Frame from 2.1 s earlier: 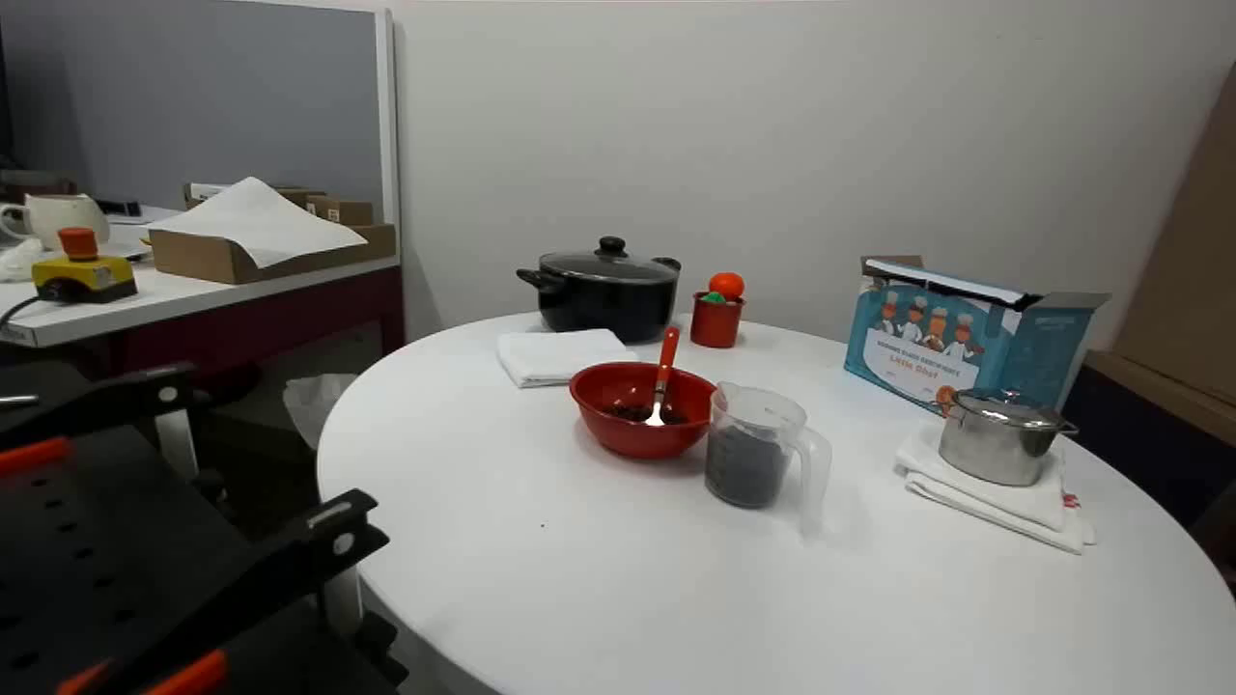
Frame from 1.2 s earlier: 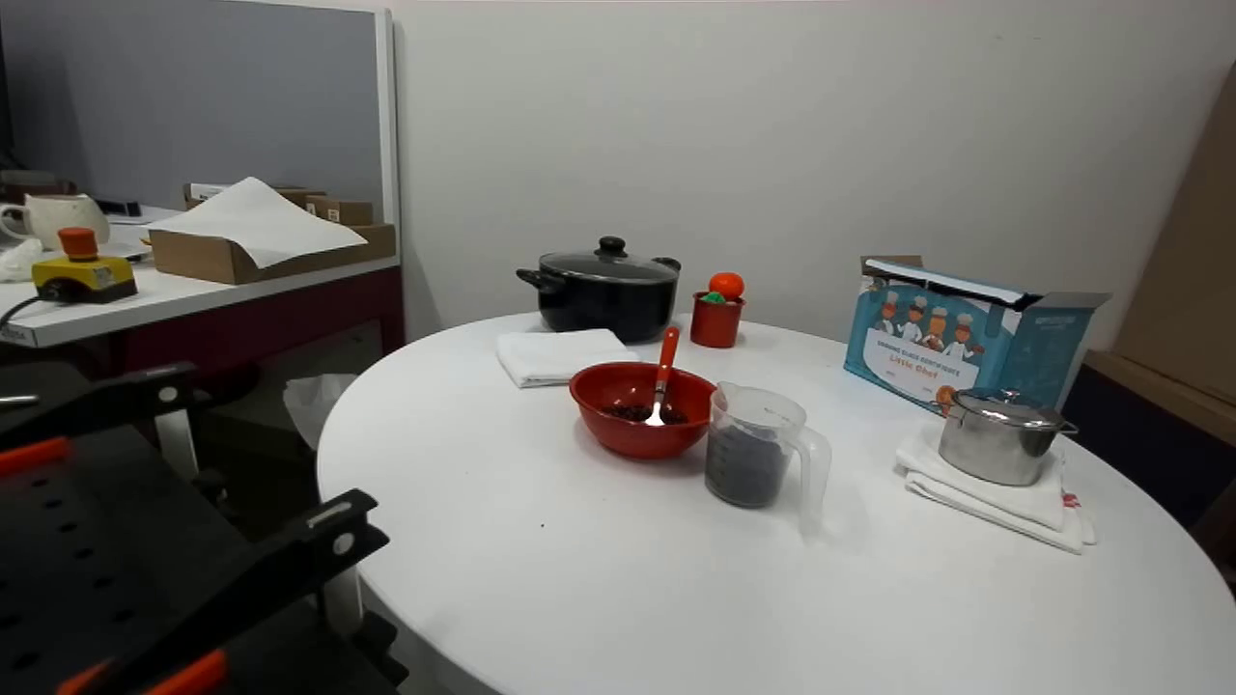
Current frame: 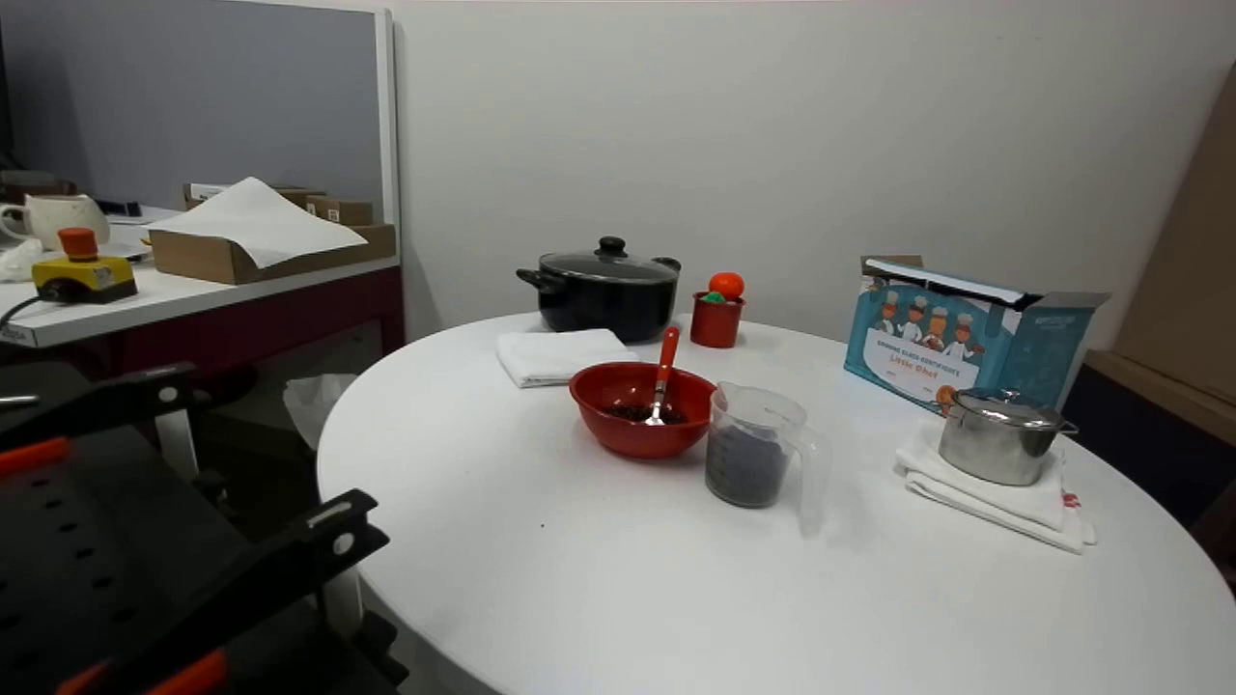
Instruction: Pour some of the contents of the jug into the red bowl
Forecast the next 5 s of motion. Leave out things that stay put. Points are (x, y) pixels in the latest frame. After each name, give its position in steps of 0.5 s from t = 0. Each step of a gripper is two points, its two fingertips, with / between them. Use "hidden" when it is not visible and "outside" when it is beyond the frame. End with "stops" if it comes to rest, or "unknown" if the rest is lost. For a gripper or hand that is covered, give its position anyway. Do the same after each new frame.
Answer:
clear plastic measuring jug: (757, 450) (757, 450) (757, 450) (757, 450) (757, 450) (757, 450) (757, 450) (755, 444) (759, 409) (772, 330) (754, 268)
gripper: outside (1060, 62)/(991, 43) (1032, 271)/(989, 269) (977, 338)/(920, 339) (914, 400)/(852, 404) (865, 460)/(795, 469) (840, 483)/(785, 492) (823, 490)/(804, 494) (826, 458)/(807, 461) (848, 346)/(830, 348) (855, 225)/(837, 225)

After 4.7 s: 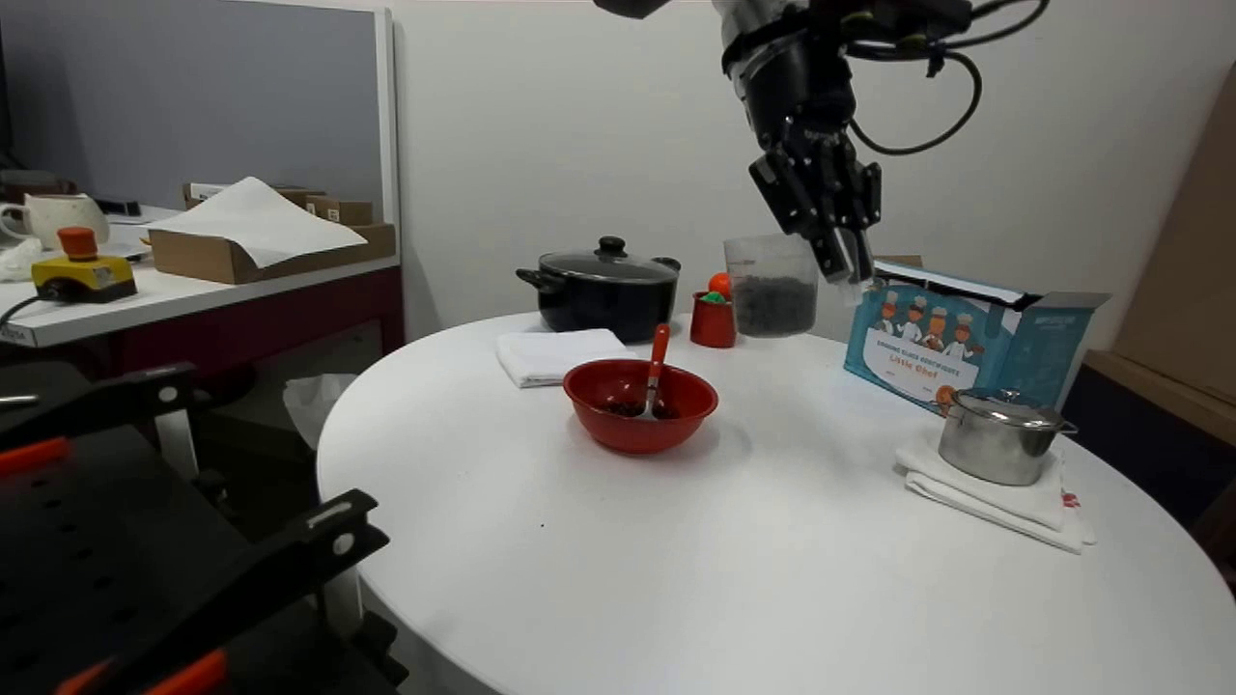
clear plastic measuring jug: (780, 286) (732, 252) (708, 236) (716, 248) (721, 252) (727, 242) (731, 236) (726, 231) (727, 231) (726, 261) (708, 286)
gripper: (863, 281)/(846, 282) (823, 203)/(804, 202) (770, 176)/(750, 176) (793, 181)/(772, 182) (759, 168)/(740, 171) (746, 138)/(730, 142) (747, 147)/(733, 152) (728, 137)/(716, 141) (728, 137)/(716, 141) (744, 164)/(728, 168) (741, 216)/(721, 219)

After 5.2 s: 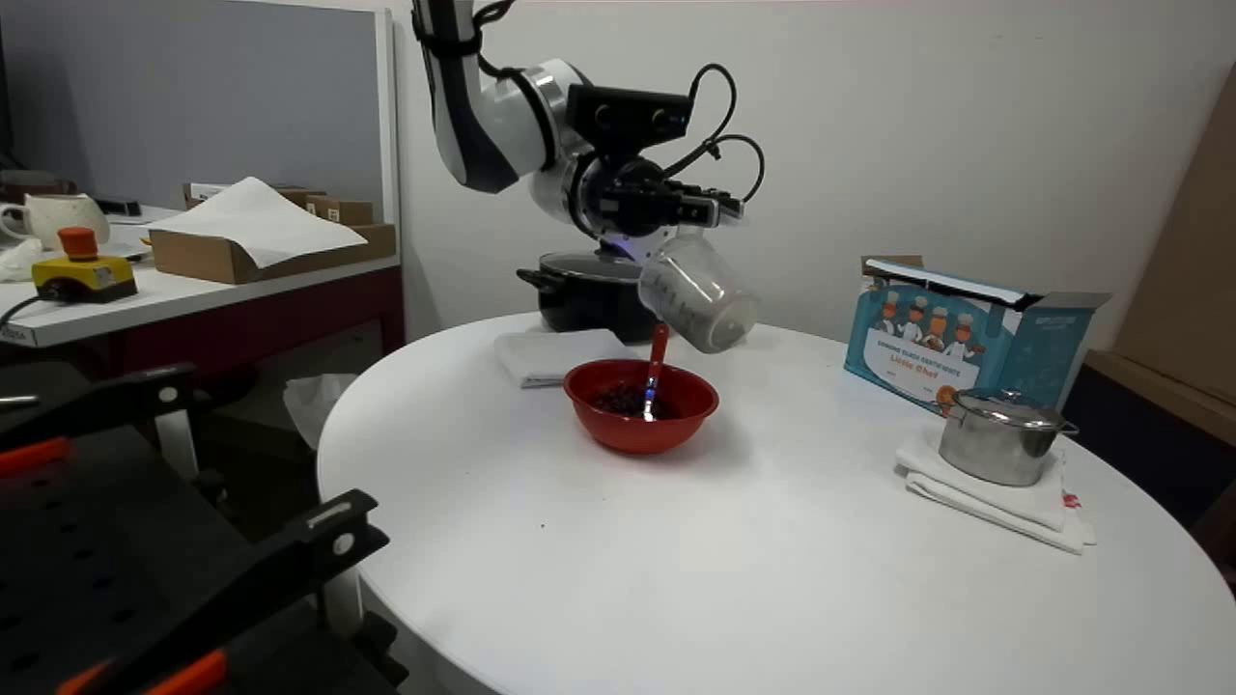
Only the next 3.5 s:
clear plastic measuring jug: (697, 290) (723, 231) (784, 224) (801, 303) (819, 383) (833, 446) stops
gripper: (742, 212)/(721, 213) (787, 165)/(763, 163) (854, 193)/(826, 189) (903, 300)/(875, 298) (879, 461)/(852, 458) (888, 505)/(839, 498) (924, 466)/(817, 447) (936, 267)/(801, 245)

